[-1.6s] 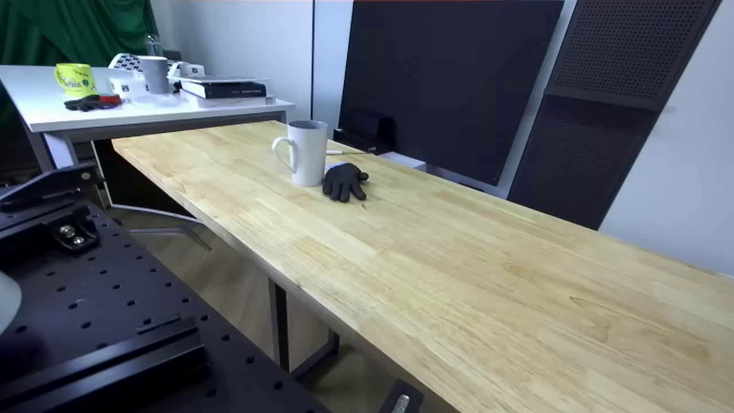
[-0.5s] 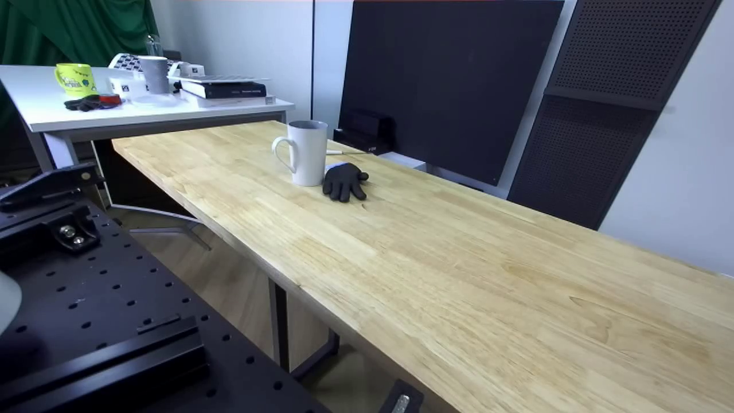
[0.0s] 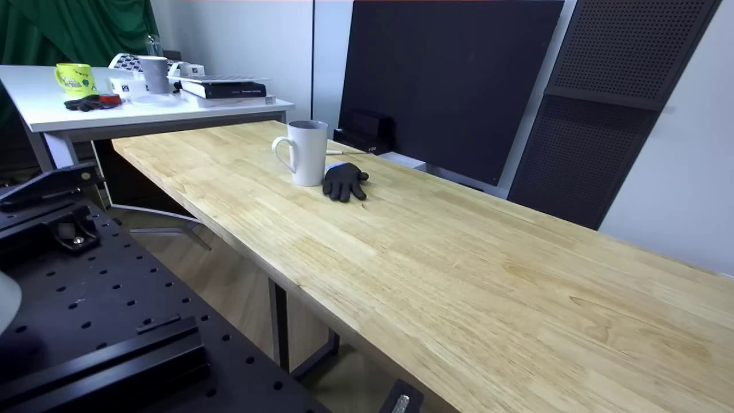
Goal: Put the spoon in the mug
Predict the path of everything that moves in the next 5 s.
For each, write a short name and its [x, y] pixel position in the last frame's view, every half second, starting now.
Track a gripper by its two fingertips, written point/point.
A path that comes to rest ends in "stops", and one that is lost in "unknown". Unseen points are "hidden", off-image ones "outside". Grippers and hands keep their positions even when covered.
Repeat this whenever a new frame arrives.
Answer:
gripper: outside outside outside outside outside outside outside [367, 8]/[353, 10] [351, 38]/[339, 35] [345, 64]/[335, 58] [344, 82]/[335, 78]

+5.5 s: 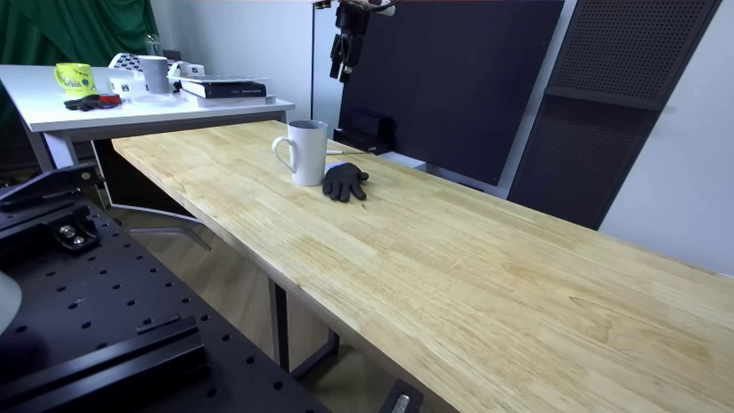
gripper: [344, 83]/[334, 78] [339, 93]/[330, 88] [338, 107]/[330, 102] [337, 120]/[330, 114] [335, 131]/[327, 123] [339, 138]/[332, 131] [337, 144]/[331, 137] [336, 150]/[330, 143] [336, 153]/[330, 146] stops

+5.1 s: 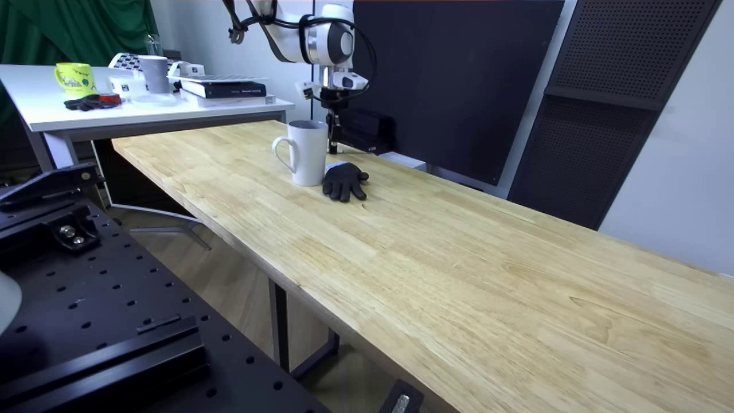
white-handled spoon: [346, 150] [357, 144] [358, 113] [357, 75] [347, 42] [339, 33] [327, 36] [307, 40] [287, 46] [279, 53] [286, 59]
gripper: [334, 152]/[333, 151] [342, 146]/[341, 145] [352, 124]/[351, 123] [343, 74]/[342, 74] [326, 30]/[326, 31] [319, 11]/[320, 12] [310, 12]/[310, 13] [290, 8]/[292, 10] [271, 13]/[273, 15] [262, 23]/[265, 26] [276, 31]/[279, 32]

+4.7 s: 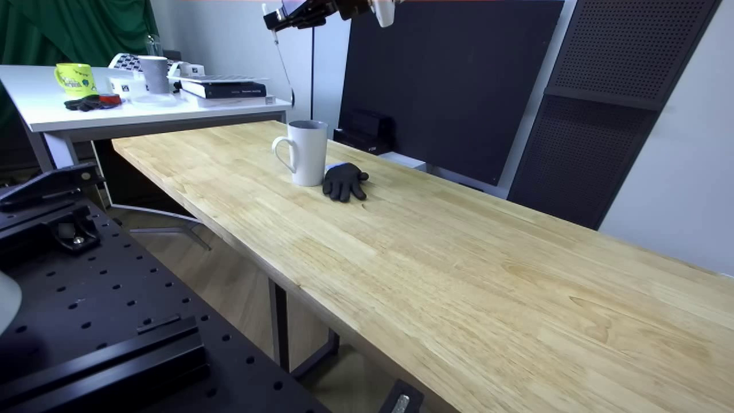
white-handled spoon: [280, 56] [290, 62] [298, 76] [302, 86] [300, 96] [296, 108] [310, 136] [308, 141] stops
gripper: [267, 27]/[270, 29] [277, 32]/[280, 34] [286, 51]/[289, 52] [292, 61]/[294, 62] [289, 69]/[291, 70] [285, 83]/[287, 83] [286, 80]/[292, 82] [292, 59]/[296, 64] [317, 27]/[309, 39] [341, 1]/[323, 14] [353, 2]/outside

